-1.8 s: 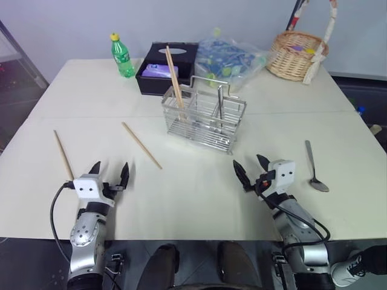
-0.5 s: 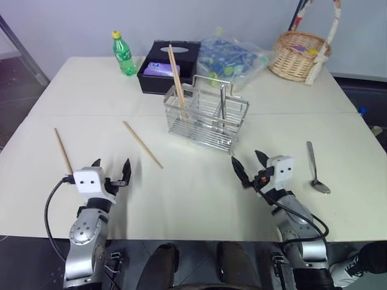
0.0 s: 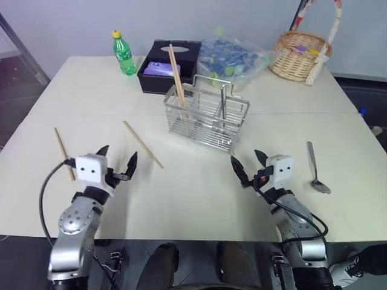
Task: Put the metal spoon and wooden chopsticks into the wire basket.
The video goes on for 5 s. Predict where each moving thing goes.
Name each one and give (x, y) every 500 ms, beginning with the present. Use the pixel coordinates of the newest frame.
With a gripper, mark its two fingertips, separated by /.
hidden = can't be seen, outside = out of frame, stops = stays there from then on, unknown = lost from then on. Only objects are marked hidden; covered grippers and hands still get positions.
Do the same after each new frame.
metal spoon: (316, 171) (316, 171) (316, 171) (316, 171) (316, 171) (316, 171) (322, 173) (320, 168) (290, 127) (254, 79) (226, 59)
left gripper: (109, 145)/(137, 152) (146, 138)/(163, 161) (157, 140)/(166, 166) (161, 142)/(168, 170) (162, 142)/(170, 171) (162, 140)/(171, 168) (162, 140)/(172, 167) (161, 140)/(171, 168) (159, 138)/(169, 165) (157, 135)/(167, 162) (155, 133)/(166, 160)
right gripper: (231, 155)/(254, 149) (231, 153)/(254, 147) (253, 137)/(279, 133) (289, 146)/(309, 143) (295, 153)/(315, 150) (295, 157)/(315, 154) (311, 162)/(319, 160) (310, 158)/(316, 155) (282, 114)/(288, 112) (249, 60)/(255, 59) (222, 42)/(228, 41)

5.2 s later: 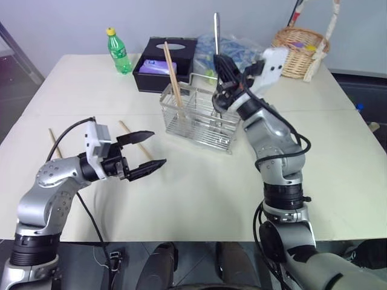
metal spoon: (218, 68) (217, 76) (212, 116) (214, 117) (218, 117) stops
left gripper: (155, 133)/(167, 160) (151, 129)/(164, 156) (150, 127)/(164, 153) (120, 116)/(144, 129) (122, 127)/(145, 134) (112, 137)/(137, 138) (107, 132)/(132, 133) (103, 128)/(128, 127) (115, 133)/(141, 128) (123, 137)/(150, 130) (131, 140)/(148, 135)
right gripper: (214, 55)/(220, 54) (212, 59)/(220, 57) (207, 60)/(235, 56) (238, 85)/(267, 70) (254, 140)/(276, 118) (253, 180)/(265, 145) (246, 179)/(260, 146) (239, 178)/(254, 147) (237, 178)/(251, 147) (238, 179)/(253, 150) (244, 183)/(257, 153)

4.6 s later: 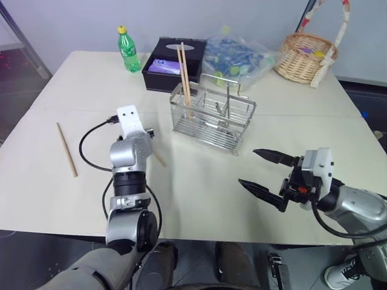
wooden chopstick: (143, 144) (143, 144) (141, 145) (129, 128) (113, 56) (152, 39) (179, 48) (191, 59) (191, 75) (190, 81) (190, 81)
left gripper: (126, 138)/(151, 130) (133, 140)/(147, 136) (137, 142)/(142, 140) (127, 122)/(131, 121) (111, 46)/(117, 47) (150, 20)/(156, 20) (179, 28)/(184, 28) (177, 31)/(187, 30) (143, 20)/(164, 15) (90, 67)/(117, 62) (52, 134)/(81, 130)
right gripper: (238, 179)/(253, 150) (245, 183)/(258, 153) (251, 187)/(264, 155) (252, 185)/(266, 155) (251, 182)/(266, 153) (248, 180)/(265, 153) (245, 179)/(263, 152) (241, 178)/(260, 151) (236, 178)/(253, 148) (231, 177)/(245, 145) (228, 176)/(240, 143)

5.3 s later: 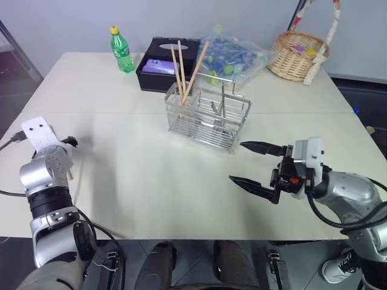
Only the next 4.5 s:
wooden chopstick: (60, 153) (59, 154) (58, 155) (53, 157) (75, 90) (142, 20) (169, 30) (181, 51) (184, 66) (187, 80)
left gripper: (47, 145)/(76, 141) (48, 148)/(76, 143) (46, 153)/(66, 148) (45, 154)/(54, 151) (71, 93)/(77, 92) (139, 9)/(145, 9) (167, 17)/(173, 18) (176, 36)/(183, 37) (159, 23)/(175, 23) (142, 9)/(166, 10)
right gripper: (229, 176)/(240, 143) (231, 175)/(244, 143) (233, 174)/(246, 143) (235, 172)/(248, 142) (238, 173)/(251, 143) (239, 173)/(255, 145) (238, 170)/(256, 143) (236, 168)/(254, 142) stops

